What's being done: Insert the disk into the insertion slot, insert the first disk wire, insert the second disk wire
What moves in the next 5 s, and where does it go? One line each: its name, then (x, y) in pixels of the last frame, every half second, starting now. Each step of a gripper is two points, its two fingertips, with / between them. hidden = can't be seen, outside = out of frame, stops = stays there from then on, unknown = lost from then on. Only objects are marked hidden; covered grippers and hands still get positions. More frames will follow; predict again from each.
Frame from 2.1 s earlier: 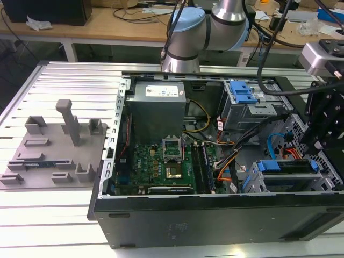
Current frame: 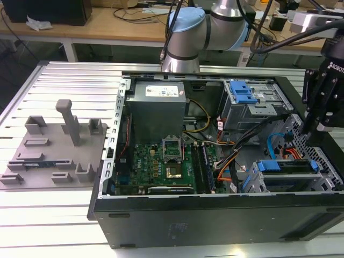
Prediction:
gripper: (307, 133)/(313, 140) (300, 131)/(305, 137) (296, 131)/(301, 137) (292, 132)/(298, 138) (290, 131)/(295, 137) (289, 132)/(295, 138) (289, 132)/(295, 138) (289, 133)/(295, 139) (290, 135)/(293, 138) stops

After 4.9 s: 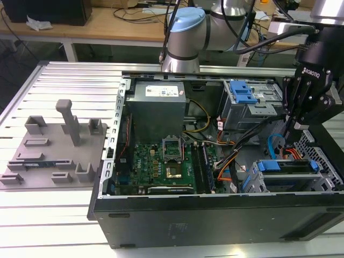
gripper: (290, 137)/(292, 139) (290, 137)/(292, 139) (291, 139)/(293, 141) (292, 141)/(294, 143) (294, 144)/(296, 146) (296, 148)/(297, 150) (293, 145)/(294, 148) (292, 147)/(294, 150) stops

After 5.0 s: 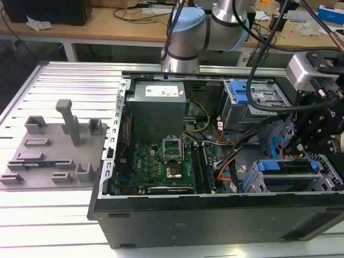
gripper: (292, 148)/(293, 151) (293, 149)/(294, 152) (294, 151)/(295, 154) (293, 152)/(294, 155) (293, 153)/(294, 156) (293, 153)/(295, 156) (294, 154)/(295, 157) (294, 155)/(295, 158) stops

